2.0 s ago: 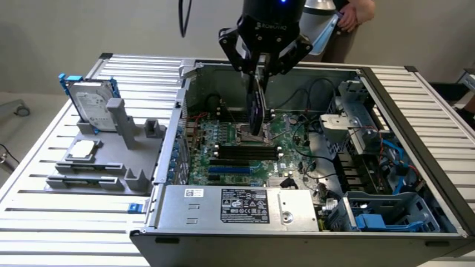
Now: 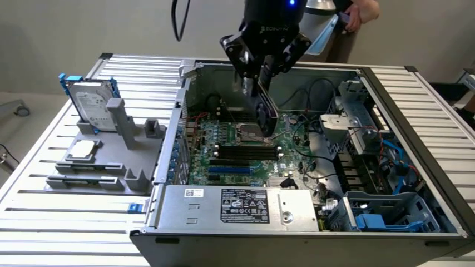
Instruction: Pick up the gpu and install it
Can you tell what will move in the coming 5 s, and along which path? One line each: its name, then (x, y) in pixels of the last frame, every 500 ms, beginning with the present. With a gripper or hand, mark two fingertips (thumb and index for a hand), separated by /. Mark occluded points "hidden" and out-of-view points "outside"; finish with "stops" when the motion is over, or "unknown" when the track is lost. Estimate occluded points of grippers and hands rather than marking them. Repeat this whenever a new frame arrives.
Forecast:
black graphics card: (258, 102) (258, 102) (257, 102) (257, 103) (256, 103) (255, 104) (255, 106) (255, 108) (254, 109) (254, 111) (253, 113)
gripper: (261, 92)/(252, 93) (261, 93)/(252, 95) (260, 94)/(252, 96) (260, 95)/(252, 98) (259, 96)/(252, 100) (259, 98)/(253, 101) (259, 99)/(254, 103) (259, 101)/(254, 105) (259, 103)/(254, 108) (258, 105)/(255, 111) (258, 108)/(255, 113)

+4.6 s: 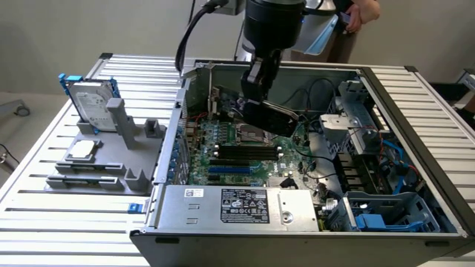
black graphics card: (254, 111) (253, 113) (252, 115) (252, 116) (250, 118) (248, 120) (245, 123) (243, 126) (240, 129) (239, 131) (238, 136)
gripper: (258, 106)/(255, 111) (258, 108)/(255, 114) (257, 110)/(256, 116) (257, 112)/(256, 118) (256, 112)/(256, 119) (252, 114)/(252, 120) (247, 117)/(247, 123) (245, 121)/(245, 127) (243, 124)/(244, 130) (242, 126)/(242, 133) (241, 130)/(242, 137)

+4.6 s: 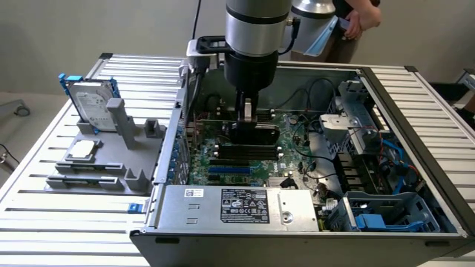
black graphics card: (238, 132) (238, 137) (238, 138) (237, 141) (236, 143) (235, 145) (233, 146) (232, 148) (231, 149) stops
gripper: (241, 127)/(242, 134) (241, 131)/(242, 138) (241, 133)/(241, 140) (240, 134)/(240, 141) (240, 137)/(240, 144) (239, 139)/(239, 146) (237, 141)/(237, 148) (235, 142)/(236, 149) (234, 143)/(234, 150) stops

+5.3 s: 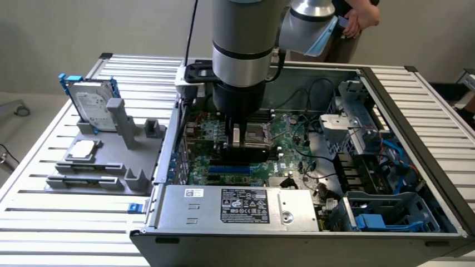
gripper: (233, 146)/(233, 153) (233, 147)/(233, 154) (232, 148)/(232, 155) (232, 149)/(232, 156) (231, 151)/(231, 158) (231, 151)/(231, 158) stops

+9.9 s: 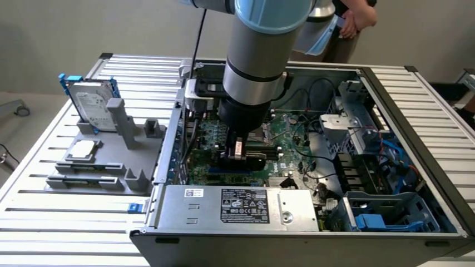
human hand: (342, 19)/(340, 35) (344, 18)/(343, 35) (347, 18)/(346, 34) (349, 18)/(349, 34) (353, 18)/(353, 34) (356, 18)/(357, 34) (357, 18)/(358, 34) (354, 18)/(354, 34) (350, 18)/(349, 34) (348, 18)/(346, 34) (346, 18)/(344, 34)
gripper: (229, 155)/(229, 162) (229, 155)/(229, 162) (228, 155)/(228, 162) (228, 156)/(228, 163) (228, 156)/(228, 163) (228, 156)/(228, 163) (228, 156)/(228, 163) (228, 156)/(228, 163) (229, 153)/(228, 166) (229, 148)/(229, 166) (229, 141)/(229, 159)

